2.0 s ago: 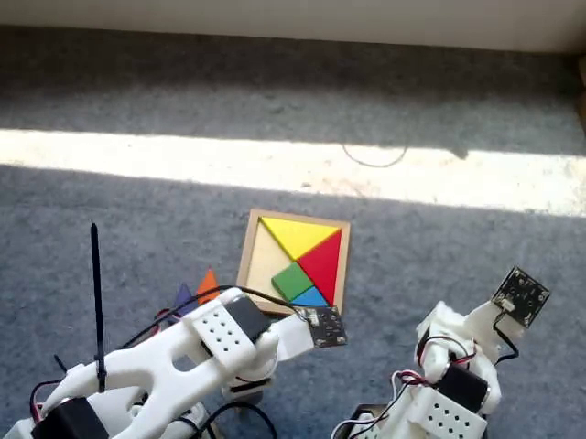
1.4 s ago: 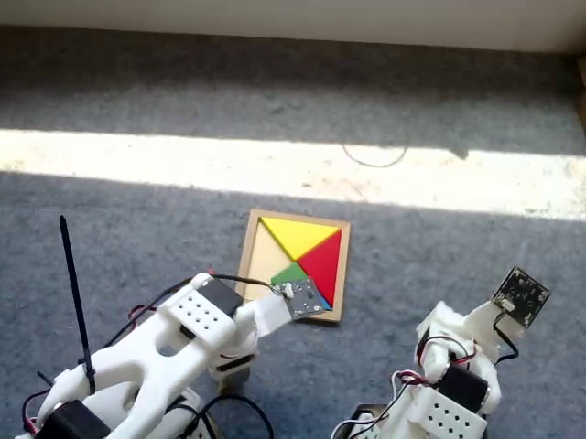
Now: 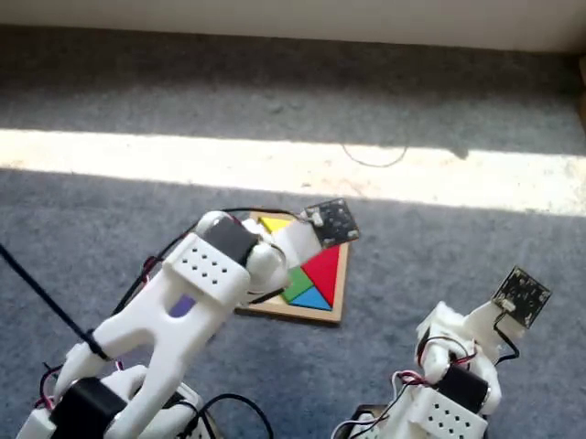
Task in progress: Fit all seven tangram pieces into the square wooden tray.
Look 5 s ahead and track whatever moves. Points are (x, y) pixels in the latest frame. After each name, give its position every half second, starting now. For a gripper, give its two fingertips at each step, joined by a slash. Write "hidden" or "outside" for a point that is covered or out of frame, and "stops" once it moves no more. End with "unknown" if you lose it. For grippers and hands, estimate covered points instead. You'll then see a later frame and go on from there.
small tan wooden triangle: hidden hidden hidden hidden (264, 259) (265, 258) (275, 259) (287, 259) stops
left gripper: (259, 277)/(268, 291) (272, 267)/(282, 280) (281, 257)/(291, 269) (272, 250)/(281, 258) (263, 242)/(271, 247) (249, 255)/(256, 260) (263, 260)/(271, 264) (276, 264)/(283, 268) (270, 258)/(278, 262) (186, 286)/(223, 294) (189, 294)/(227, 306)

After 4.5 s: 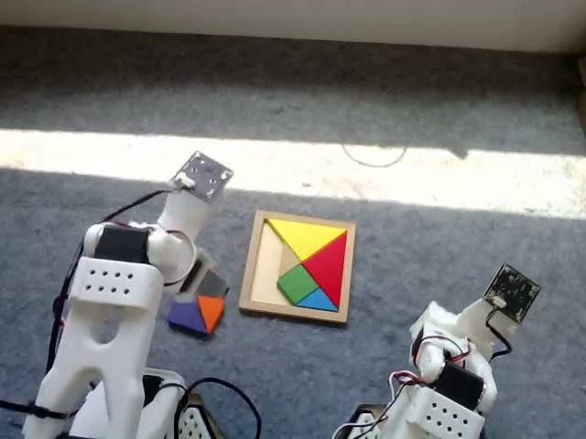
left gripper: (186, 286)/(223, 294) (189, 294)/(227, 306) (192, 298)/(232, 314) (193, 294)/(232, 312) (196, 304)/(238, 326) (194, 299)/(233, 321) (193, 290)/(235, 310) (193, 287)/(238, 308) (192, 292)/(239, 315) (191, 297)/(240, 322) (190, 298)/(233, 319)

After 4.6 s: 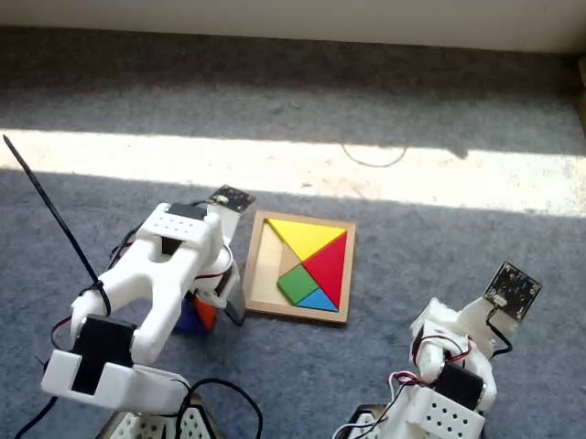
orange parallelogram: (204, 305) (203, 304) (202, 303) (201, 302) (227, 269) (248, 249) (260, 251) (269, 252) stops
left gripper: (190, 298)/(240, 324) (190, 298)/(231, 318) (189, 297)/(222, 312) (188, 296)/(212, 306) (215, 264)/(240, 276) (234, 243)/(262, 257) (240, 239)/(277, 256) (245, 235)/(288, 255) (241, 237)/(282, 257) (237, 239)/(276, 258) (206, 246)/(246, 266)

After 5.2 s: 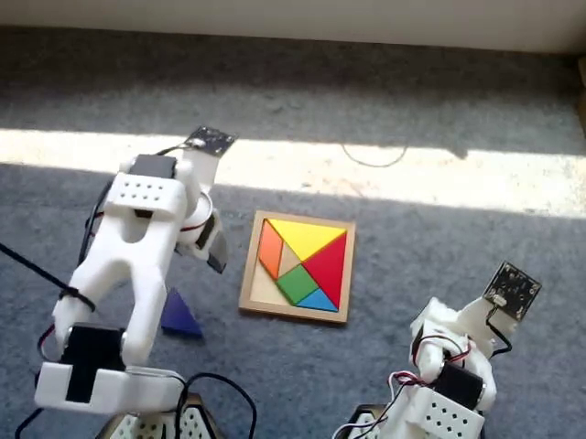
purple triangle: (179, 317) (179, 317) (183, 318) (185, 317) (180, 300) (214, 278) (276, 260) (288, 271) (290, 281) (290, 284) (283, 278)
left gripper: (179, 253)/(221, 273) (143, 305)/(199, 318) (165, 312)/(198, 319) (177, 314)/(195, 316) (174, 292)/(188, 294) (208, 269)/(222, 271) (269, 252)/(283, 253) (281, 270)/(295, 271) (280, 279)/(294, 279) (273, 278)/(287, 279) (262, 265)/(277, 265)

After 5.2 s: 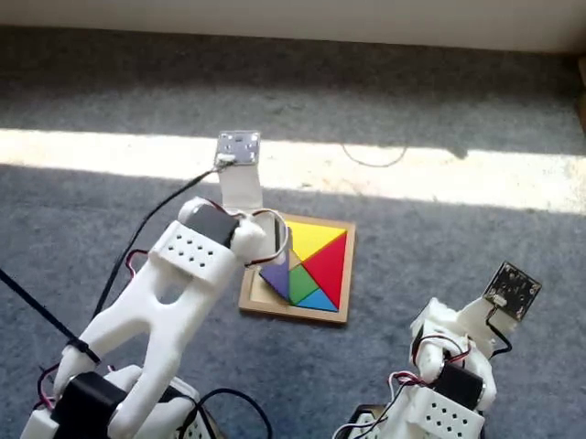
purple triangle: (278, 275) (279, 275) (279, 277) (278, 281) (274, 284) hidden hidden (268, 287) stops
left gripper: (258, 258)/(273, 258) (279, 258)/(291, 259) (290, 264)/(300, 264) (286, 270)/(296, 271) (285, 280)/(295, 282) (285, 282)/(295, 284) (281, 287)/(292, 289) (278, 288)/(288, 290) (272, 285)/(282, 287) (261, 295)/(271, 296) (251, 304)/(261, 305)

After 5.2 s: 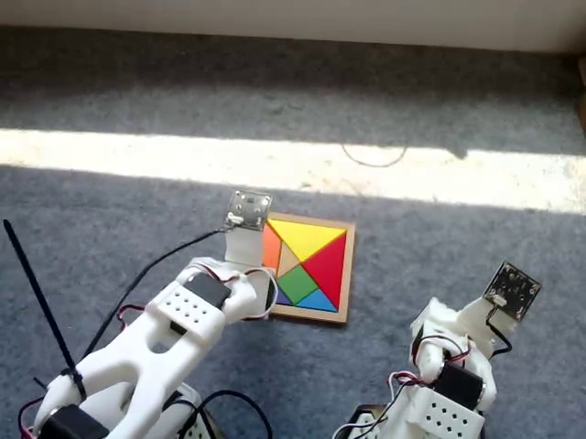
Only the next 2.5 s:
left gripper: (247, 307)/(257, 309) (183, 294)/(193, 292) (155, 306)/(164, 303) (151, 324)/(161, 323) (149, 338)/(159, 339) (148, 342)/(158, 343)
right gripper: (432, 348)/(441, 354) (430, 347)/(439, 353) (420, 345)/(430, 349) (410, 343)/(420, 346) stops

